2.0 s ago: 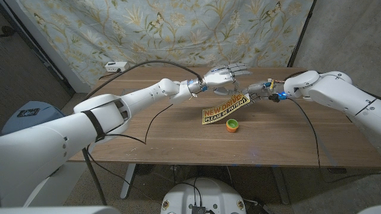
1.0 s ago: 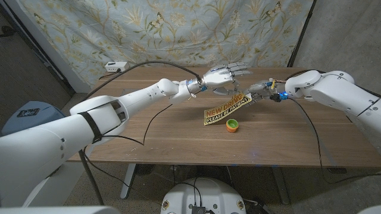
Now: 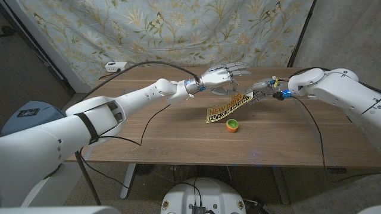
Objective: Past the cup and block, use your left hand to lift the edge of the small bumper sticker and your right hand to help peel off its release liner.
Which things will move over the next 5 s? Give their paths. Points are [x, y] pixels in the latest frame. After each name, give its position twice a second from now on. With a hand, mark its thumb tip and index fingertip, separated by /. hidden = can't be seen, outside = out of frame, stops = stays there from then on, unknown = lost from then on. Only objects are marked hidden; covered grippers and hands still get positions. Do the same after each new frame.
white release liner: [230, 107] [233, 106] [234, 106] [234, 106] [236, 105] [237, 104] [239, 103] [240, 103] [242, 102] [244, 101] [246, 100]
left robot hand: [235, 92]/[236, 90] [233, 92]/[235, 90] [233, 92]/[233, 90] [232, 92]/[233, 90] [232, 91]/[233, 89] [232, 90]/[233, 88] [232, 90]/[232, 88] [231, 90]/[231, 88] [230, 90]/[230, 88] [228, 90]/[229, 88] [226, 89]/[227, 87]
right robot hand: [246, 92]/[251, 97] [246, 92]/[252, 97] [247, 92]/[254, 97] [248, 91]/[255, 96] [249, 91]/[256, 95] [251, 91]/[257, 95] [252, 90]/[258, 95] [253, 90]/[260, 94] [255, 89]/[262, 93] [257, 88]/[264, 92] [258, 87]/[265, 91]

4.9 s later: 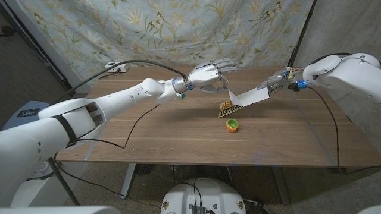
yellow and black bumper sticker: [232, 103] [232, 103] [230, 102] [229, 102] [227, 101] [225, 101] [223, 101] [219, 101] [216, 101] [213, 101] [210, 101]
white release liner: [245, 100] [247, 99] [249, 98] [251, 97] [252, 97] stops
left robot hand: [227, 89]/[227, 87] [224, 89]/[225, 87] [222, 89]/[223, 87] [220, 89]/[220, 87] [218, 89]/[218, 87] [215, 89]/[215, 87] [213, 90]/[213, 88] [209, 90]/[209, 88] [205, 90]/[205, 88] [202, 91]/[202, 89] [199, 90]/[198, 88]
right robot hand: [258, 87]/[265, 91] [260, 87]/[267, 90] [262, 86]/[268, 90] [264, 86]/[271, 89] [266, 85]/[273, 89] stops

